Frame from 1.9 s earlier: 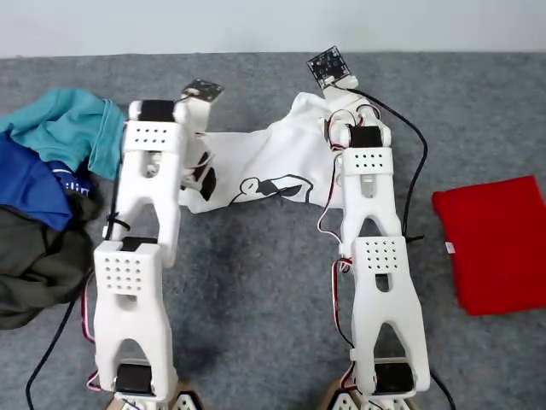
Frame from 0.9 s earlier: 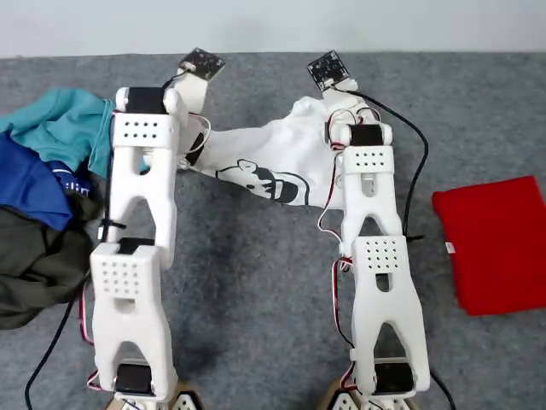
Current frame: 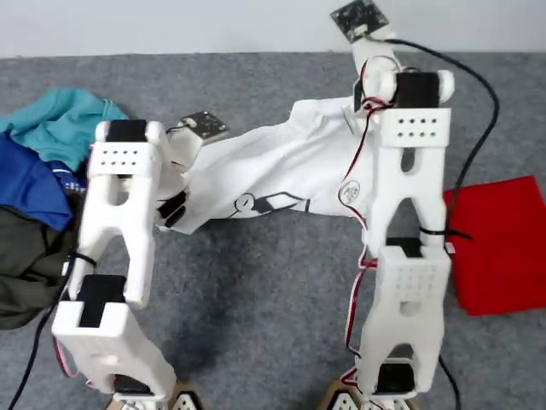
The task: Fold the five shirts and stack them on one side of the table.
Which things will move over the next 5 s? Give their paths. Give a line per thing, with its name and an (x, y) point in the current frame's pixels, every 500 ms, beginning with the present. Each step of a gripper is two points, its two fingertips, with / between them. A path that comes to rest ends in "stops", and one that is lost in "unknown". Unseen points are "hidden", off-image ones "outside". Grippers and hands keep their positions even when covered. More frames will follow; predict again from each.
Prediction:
white printed T-shirt: (294, 167) (282, 197) (276, 214) (270, 220) (270, 220) (271, 215) (274, 204) (278, 194) (279, 197) (276, 191) (274, 163)
left gripper: (166, 229)/(161, 225) (160, 276)/(154, 272) (160, 286)/(154, 283) (162, 311)/(143, 299) (165, 316)/(147, 304) (162, 302)/(148, 292) (144, 282)/(132, 275) (126, 262)/(117, 257) (96, 188)/(88, 188) (81, 135)/(73, 135) (127, 78)/(119, 78)
right gripper: (359, 116)/(366, 114) (357, 201)/(363, 197) (359, 262)/(366, 258) (360, 264)/(367, 260) (360, 264)/(367, 260) (366, 254)/(373, 249) (382, 228)/(390, 224) (398, 203)/(406, 198) (431, 179)/(443, 171) (444, 134)/(458, 125) (403, 72)/(412, 67)

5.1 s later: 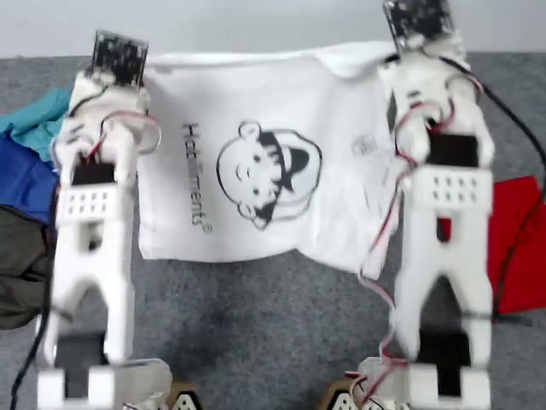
white printed T-shirt: (273, 156) (288, 52) (278, 106) (279, 148) (277, 201) (277, 229) (281, 243) (274, 249) (267, 251) (267, 249) (266, 244)
left gripper: (138, 65)/(131, 65) (113, 0)/(105, 0) (124, 78)/(117, 78) (125, 104)/(118, 103) (125, 204)/(118, 202) (97, 237)/(88, 235) (100, 253)/(92, 251) (123, 258)/(115, 256) (135, 243)/(127, 242) (139, 230)/(133, 229) (144, 226)/(138, 225)
right gripper: (392, 59)/(401, 55) (415, 0)/(423, 0) (399, 63)/(407, 60) (382, 157)/(390, 153) (382, 236)/(391, 231) (398, 274)/(408, 266) (398, 284)/(407, 276) (373, 256)/(382, 250) (349, 225)/(357, 220) (338, 196)/(345, 191) (328, 173)/(335, 169)

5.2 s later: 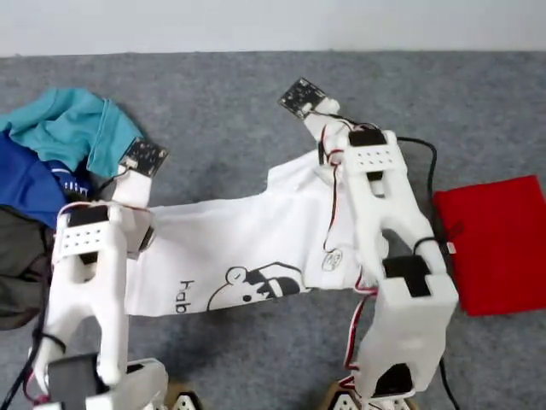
white printed T-shirt: (264, 242) (262, 237) (258, 234) (261, 232) (261, 232) (261, 232) (262, 233) (263, 233) (263, 233) (273, 237) (286, 247)
left gripper: (147, 225)/(140, 223) (148, 221)/(142, 220) (147, 220)/(127, 215) (106, 214)/(86, 213) (148, 249)/(130, 245) (157, 262)/(139, 256) stops
right gripper: (323, 167)/(330, 163) (312, 164)/(319, 160) (306, 161)/(317, 155) (353, 164)/(372, 160) (357, 219)/(374, 222) (355, 261)/(375, 263) (357, 267)/(373, 269) (359, 266)/(371, 267) (361, 264)/(370, 266) (379, 264)/(386, 266) (398, 289)/(405, 292)

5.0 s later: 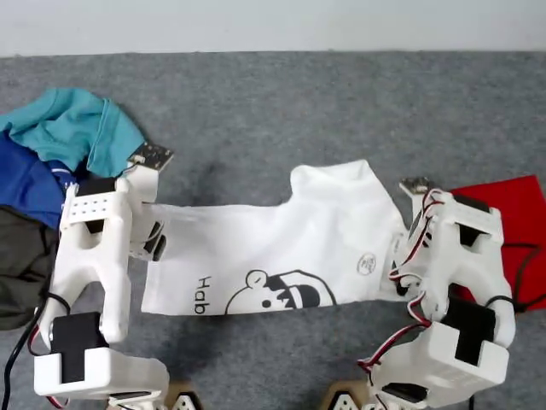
white printed T-shirt: (286, 247) (286, 247) (284, 246) (281, 245) (281, 246) (282, 247) (282, 247) (282, 247) (281, 248) (280, 251) (278, 258)
left gripper: (157, 261)/(139, 255) (189, 222)/(171, 217) (187, 219)/(176, 216) (178, 213)/(171, 211) (164, 213)/(150, 209) (157, 249)/(140, 243) (152, 280)/(137, 276) (151, 285)/(139, 282) (150, 286)/(139, 283) (147, 287)/(138, 285) (144, 297)/(137, 294)
right gripper: (398, 289)/(405, 292) (398, 289)/(405, 292) (396, 292)/(403, 296) (392, 298)/(399, 301) (393, 302)/(404, 307) (396, 301)/(411, 307) (393, 299)/(408, 306) (381, 300)/(395, 305) (370, 306)/(383, 309) (375, 311)/(384, 313) (376, 319)/(384, 321)

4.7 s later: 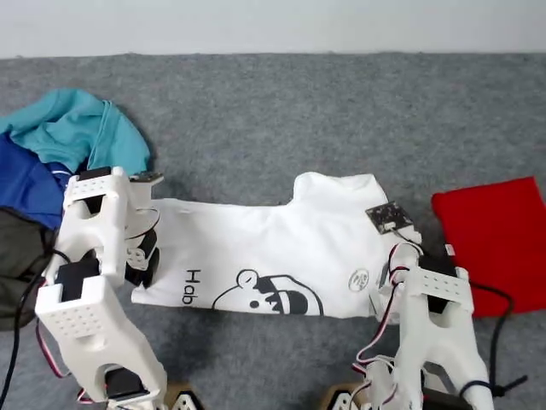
white printed T-shirt: (279, 252) (278, 262) (282, 273) (289, 285) (291, 289) (301, 292) stops
left gripper: (146, 288)/(137, 285) (143, 302)/(136, 300) (139, 313)/(132, 310) (139, 313)/(132, 310) (140, 309)/(133, 306) (142, 294)/(135, 290) (142, 294)/(135, 290) (142, 297)/(135, 293) (143, 302)/(136, 297) (147, 291)/(138, 287) (159, 273)/(147, 269)
right gripper: (377, 313)/(385, 315) (375, 323)/(383, 325) (378, 335)/(386, 337) (389, 345)/(396, 347) (390, 350)/(398, 352) (402, 348)/(410, 352) (396, 347)/(406, 351) (392, 339)/(406, 342) (395, 332)/(409, 335) (398, 325)/(413, 329) (405, 324)/(420, 329)

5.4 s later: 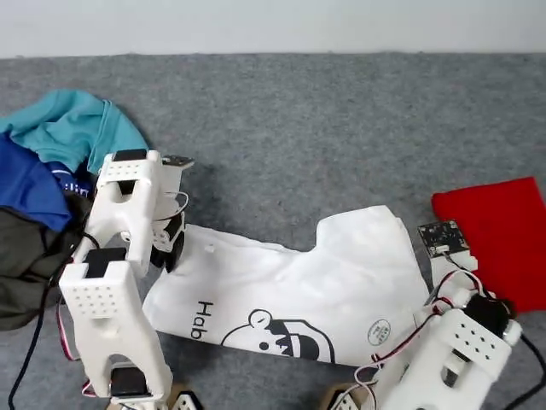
white printed T-shirt: (299, 292) (299, 292) (299, 292) (299, 292) (299, 292) (299, 292) (299, 292) (299, 292) (298, 293) (296, 297) (292, 302)
left gripper: (169, 272)/(159, 266) (165, 258)/(154, 254) (175, 248)/(164, 243) (186, 245)/(175, 241) stops
right gripper: (414, 333)/(428, 340) (427, 318)/(442, 325) (415, 266)/(432, 273) (398, 227)/(414, 231) (392, 222)/(407, 224) (391, 223)/(403, 223) (390, 223)/(399, 221) (390, 224)/(396, 221) (390, 232)/(397, 229) (383, 266)/(389, 264) (381, 314)/(387, 312)

